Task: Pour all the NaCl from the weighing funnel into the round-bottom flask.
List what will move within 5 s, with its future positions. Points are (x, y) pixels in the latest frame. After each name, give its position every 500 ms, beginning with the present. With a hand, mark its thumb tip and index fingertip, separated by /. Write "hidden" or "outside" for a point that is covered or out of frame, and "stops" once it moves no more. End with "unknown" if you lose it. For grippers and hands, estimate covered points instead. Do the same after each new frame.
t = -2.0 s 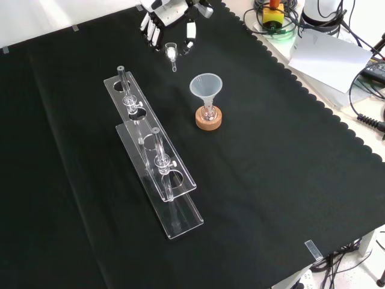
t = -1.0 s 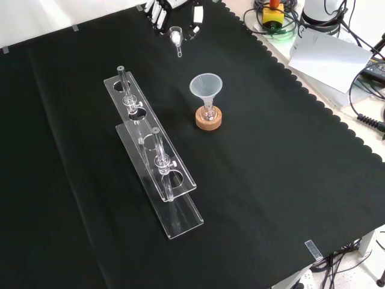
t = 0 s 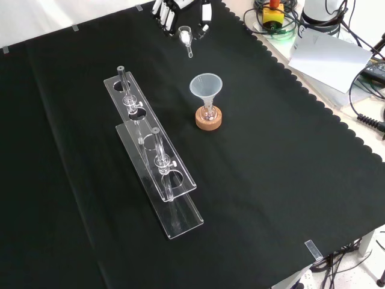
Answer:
glass weighing funnel: (186, 39) (192, 43) (194, 47) (193, 49) (193, 52) (193, 54) stops
five-fingered robot hand: (197, 37)/(174, 36) (203, 41)/(180, 41) (205, 45)/(183, 46) (204, 48)/(182, 49) (203, 50)/(182, 52) (203, 52)/(182, 54) stops

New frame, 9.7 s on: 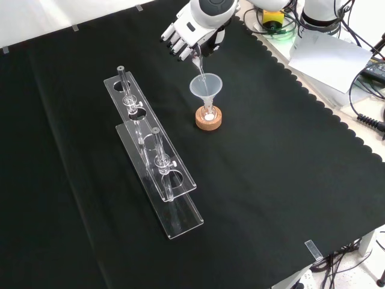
glass weighing funnel: (197, 59) (198, 60) (199, 61) (200, 61) (198, 55) (196, 49) (194, 43) (197, 56) (197, 59) stops
five-fingered robot hand: (208, 54)/(185, 58) (208, 54)/(185, 59) (209, 54)/(186, 60) (209, 55)/(187, 60) (208, 49)/(185, 53) (206, 44)/(183, 47) (205, 38)/(180, 40) (207, 50)/(184, 56) (207, 53)/(185, 59) stops

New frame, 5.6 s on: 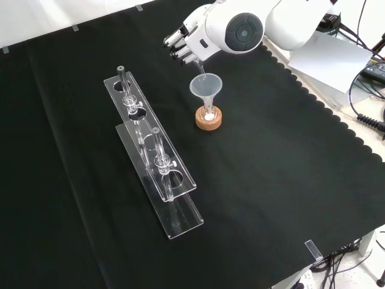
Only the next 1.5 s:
five-fingered robot hand: (207, 55)/(186, 61) (207, 53)/(186, 60) (206, 51)/(184, 57) (205, 49)/(182, 54)

